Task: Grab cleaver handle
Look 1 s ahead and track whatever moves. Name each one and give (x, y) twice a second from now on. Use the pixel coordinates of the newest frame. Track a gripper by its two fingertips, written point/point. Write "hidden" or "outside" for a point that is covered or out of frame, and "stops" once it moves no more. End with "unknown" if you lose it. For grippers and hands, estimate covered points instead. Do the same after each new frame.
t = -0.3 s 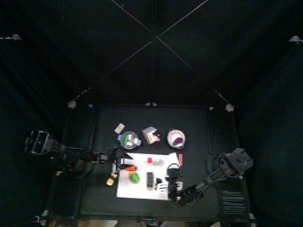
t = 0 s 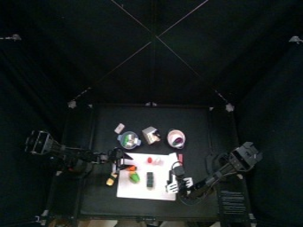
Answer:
robot's right gripper: (164, 182)/(173, 179) (175, 175)/(184, 172) (176, 173)/(184, 170)

